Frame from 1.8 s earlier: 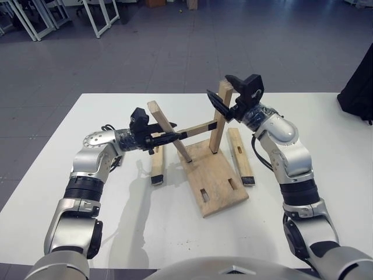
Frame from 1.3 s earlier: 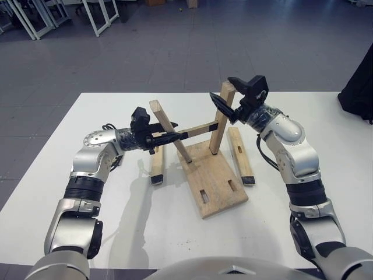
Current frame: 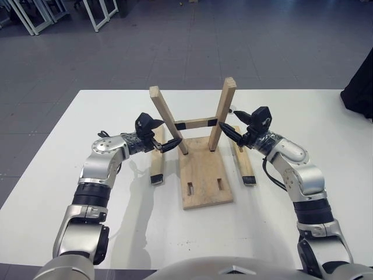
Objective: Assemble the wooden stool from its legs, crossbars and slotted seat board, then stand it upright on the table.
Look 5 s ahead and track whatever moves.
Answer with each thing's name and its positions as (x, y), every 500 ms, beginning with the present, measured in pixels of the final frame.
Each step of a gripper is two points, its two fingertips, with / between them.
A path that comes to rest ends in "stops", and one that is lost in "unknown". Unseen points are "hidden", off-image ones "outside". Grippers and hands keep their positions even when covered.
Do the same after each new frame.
slotted wooden seat board: (205, 171) (200, 169) stops
wooden crossbar with black ends: (119, 151) (119, 151) (119, 151) (120, 150) (122, 147) (124, 145) (153, 130) (191, 115) (200, 128) (207, 135) (212, 129)
left gripper: (164, 121)/(182, 139) (155, 125)/(176, 140) (133, 138)/(157, 147) (110, 153)/(133, 156) (114, 153)/(131, 154) (117, 153)/(129, 152) (142, 140)/(153, 143) (176, 125)/(187, 133) (185, 134)/(194, 142) (192, 139)/(198, 149) (186, 136)/(196, 148)
right gripper: (219, 122)/(233, 111) (223, 124)/(238, 113) (224, 131)/(239, 123) (220, 141)/(236, 136) (219, 144)/(234, 139) (217, 147)/(232, 141) (216, 142)/(226, 137) (217, 131)/(221, 129) (217, 119)/(224, 118) (220, 113)/(227, 111) (226, 108)/(236, 107)

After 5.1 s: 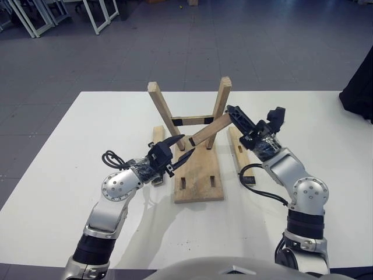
wooden crossbar with black ends: (213, 128) (247, 134) (251, 135) (250, 135) (250, 134) (250, 136) (251, 133) (250, 133) stops
left gripper: (185, 135)/(195, 148) (177, 138)/(191, 150) (180, 139)/(193, 150) (179, 139)/(192, 151) (179, 140)/(192, 151) (179, 140)/(191, 151) (178, 140)/(191, 151) (178, 141)/(191, 152) (178, 141)/(190, 152) stops
right gripper: (227, 107)/(237, 106) (252, 117)/(262, 115) (257, 118)/(266, 117) (255, 118)/(264, 117) (254, 117)/(263, 116) (249, 120)/(259, 118) (245, 139)/(257, 138) (245, 137)/(259, 135) (244, 127)/(259, 125) (243, 107)/(259, 104) (235, 96)/(251, 93)

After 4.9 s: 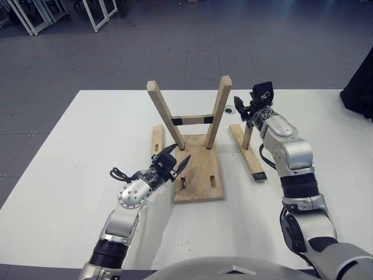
wooden crossbar with black ends: (248, 134) (249, 135) (249, 134) (250, 134) (250, 134) (262, 116) (251, 117) (235, 130) (227, 141) (225, 144) (220, 131)
wooden stool leg: (248, 153) (248, 153) (248, 153) (248, 153) (248, 153) (254, 134) (214, 129) (193, 142) (190, 156) (190, 161) (184, 149)
left gripper: (178, 143)/(191, 155) (178, 145)/(191, 156) (170, 142)/(183, 152) (172, 144)/(185, 154) (173, 146)/(186, 157) (174, 144)/(187, 152) (189, 156)/(196, 166) (188, 154)/(195, 161) (186, 149)/(192, 154) (191, 148)/(193, 152) (186, 134)/(189, 139)
right gripper: (234, 96)/(251, 92) (237, 97)/(253, 95) (271, 113)/(287, 113) (260, 134)/(276, 133) (249, 154)/(265, 153) (250, 146)/(266, 145) (224, 160)/(236, 151) (209, 177)/(218, 165) (206, 187)/(214, 175) (208, 190)/(215, 179) (209, 189)/(218, 175)

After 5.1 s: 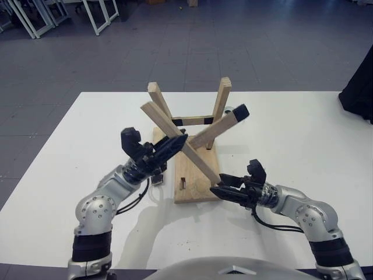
wooden stool leg: (218, 113) (218, 113) (218, 113) (216, 112) (214, 111) (213, 110) stops
wooden crossbar with black ends: (219, 127) (199, 142) (199, 143) (201, 149) (205, 155) (207, 160) (206, 163) stops
wooden stool leg: (182, 145) (165, 146) (166, 145) (169, 149) (173, 154) (174, 159) (171, 164) stops
left gripper: (185, 130)/(188, 135) (170, 135)/(174, 142) (172, 133)/(177, 143) (175, 138)/(180, 150) (178, 144)/(182, 158) (180, 150)/(184, 166) (178, 163)/(181, 178) (172, 174)/(177, 189) (154, 157)/(168, 168) (151, 167)/(166, 168) (143, 160)/(156, 160)
right gripper: (210, 188)/(219, 174) (221, 183)/(227, 168) (220, 185)/(224, 169) (218, 186)/(222, 170) (215, 188)/(220, 171) (214, 189)/(219, 172) (213, 190)/(219, 174) (213, 191)/(219, 175) (214, 193)/(221, 178) (213, 191)/(220, 177) (213, 190)/(221, 176)

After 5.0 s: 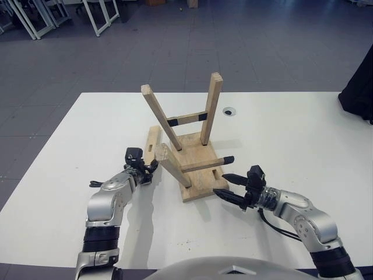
wooden stool leg: (150, 154) (136, 137) (184, 114) (200, 132) (204, 132) (204, 133) (205, 134) (212, 134) (228, 135) (244, 135) (247, 139)
left gripper: (143, 160)/(156, 160) (127, 150)/(142, 148) (163, 125)/(179, 136) (180, 143)/(188, 155) (182, 146)/(190, 156) (183, 146)/(190, 156) (183, 148)/(191, 157) (182, 150)/(189, 160) (178, 153)/(185, 164) (174, 156)/(181, 168) (174, 159)/(181, 170)
right gripper: (213, 190)/(221, 176) (215, 187)/(224, 173) (215, 178)/(224, 166) (219, 143)/(225, 137) (213, 134)/(217, 128) (214, 127)/(221, 123) (214, 124)/(222, 120) (219, 124)/(228, 120) (235, 125)/(244, 118) (251, 126)/(260, 117) (253, 133)/(258, 121)

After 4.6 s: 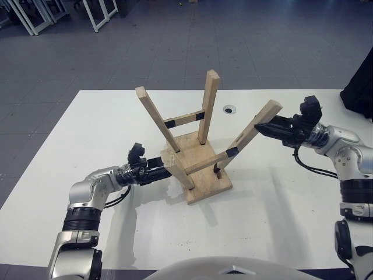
slotted wooden seat board: (199, 167) (199, 167) (199, 167) (198, 169) (198, 173) (199, 173) stops
wooden stool leg: (208, 107) (208, 108) (207, 108) (208, 109) (209, 113) (212, 113) stops
wooden crossbar with black ends: (184, 120) (184, 120) (184, 120) (184, 121) (185, 124) (186, 124) stops
wooden crossbar with black ends: (212, 161) (212, 161) (212, 161) (210, 163) (206, 169) (209, 170) (214, 168) (216, 170) (215, 171) stops
wooden stool leg: (177, 169) (178, 169) (178, 170) (176, 171) (170, 175) (173, 176) (179, 177) (180, 179) (180, 179) (178, 177) (177, 177)
wooden stool leg: (248, 135) (247, 140) (246, 144) (246, 149) (245, 154) (249, 154) (249, 154) (248, 159) (246, 161) stops
left gripper: (174, 157)/(180, 169) (175, 159)/(181, 170) (175, 161)/(182, 172) (176, 164)/(181, 175) (174, 169)/(179, 179) (175, 171)/(180, 181) (178, 170)/(184, 180) (179, 170)/(184, 181) (178, 170)/(184, 181) (176, 172)/(182, 183) (171, 176)/(181, 190)
right gripper: (254, 126)/(263, 117) (253, 134)/(257, 122) (252, 143)/(251, 127) (252, 150)/(247, 133) (252, 155)/(245, 138) (257, 155)/(249, 138) (255, 157)/(247, 140) (252, 163)/(244, 146) (250, 165)/(242, 148) (249, 170)/(242, 151) (257, 186)/(251, 162)

